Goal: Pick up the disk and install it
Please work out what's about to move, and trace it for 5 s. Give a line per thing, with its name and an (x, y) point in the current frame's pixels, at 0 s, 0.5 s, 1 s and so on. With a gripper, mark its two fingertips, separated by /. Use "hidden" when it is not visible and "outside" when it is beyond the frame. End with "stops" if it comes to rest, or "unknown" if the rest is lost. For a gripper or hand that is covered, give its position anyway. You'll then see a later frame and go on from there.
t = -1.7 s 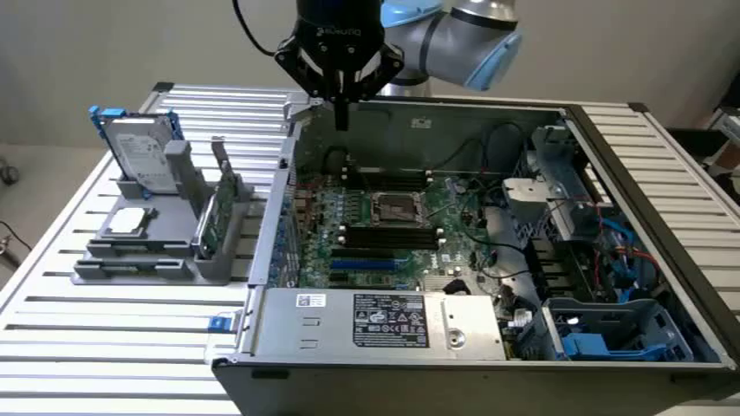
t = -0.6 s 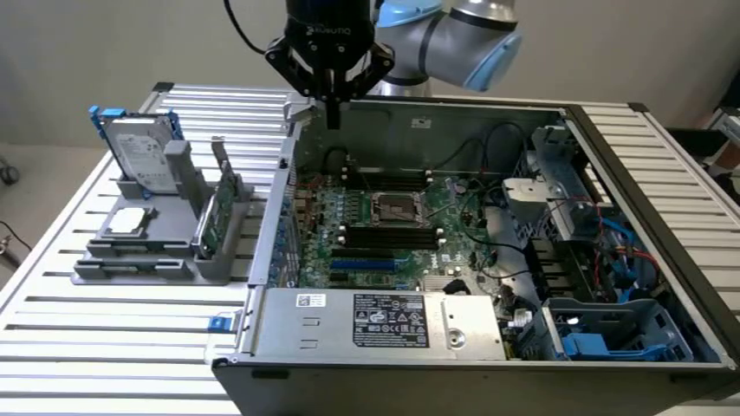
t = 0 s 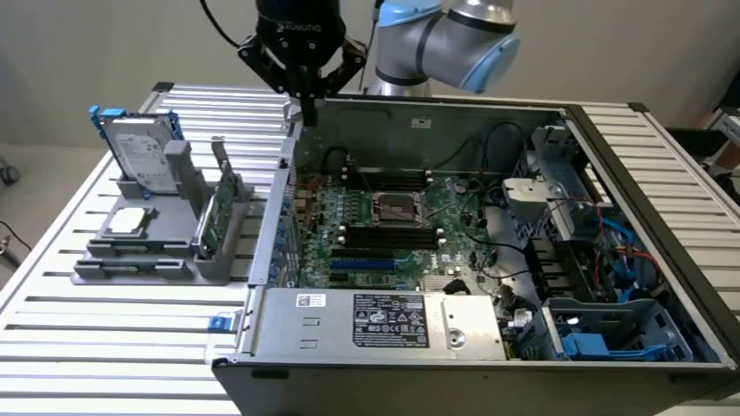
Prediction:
black robot gripper: (308, 125)/(314, 125) (289, 122)/(296, 122) (270, 119)/(277, 119) (252, 114)/(259, 114) (235, 110)/(242, 110) (219, 107)/(226, 107) (203, 104)/(210, 103) (187, 101)/(194, 101) (171, 98)/(178, 98) (156, 96)/(163, 96) (139, 95)/(146, 95)

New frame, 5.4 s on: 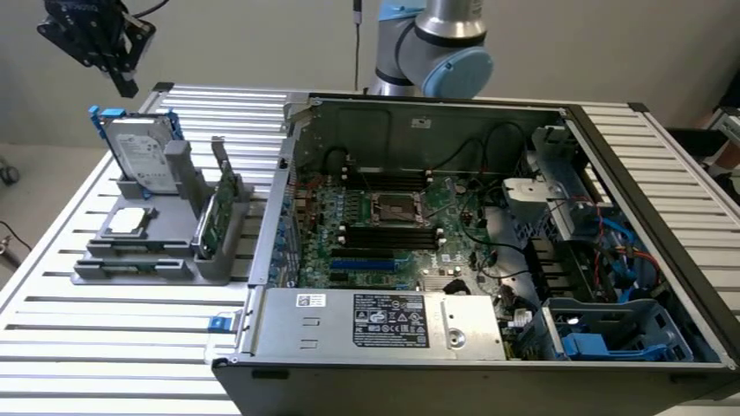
black robot gripper: (126, 96)/(133, 95) (112, 96)/(119, 95) (102, 96)/(109, 95) stops

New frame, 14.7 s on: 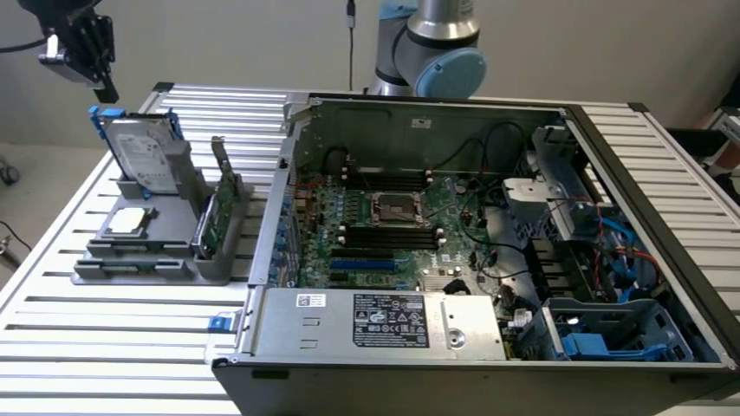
black robot gripper: (108, 103)/(111, 99) (104, 107)/(114, 95) (104, 111)/(116, 96) (105, 117)/(118, 101) (107, 122)/(120, 107) (109, 127)/(122, 112) (111, 132)/(123, 116) (113, 136)/(125, 120) (116, 141)/(126, 124) stops

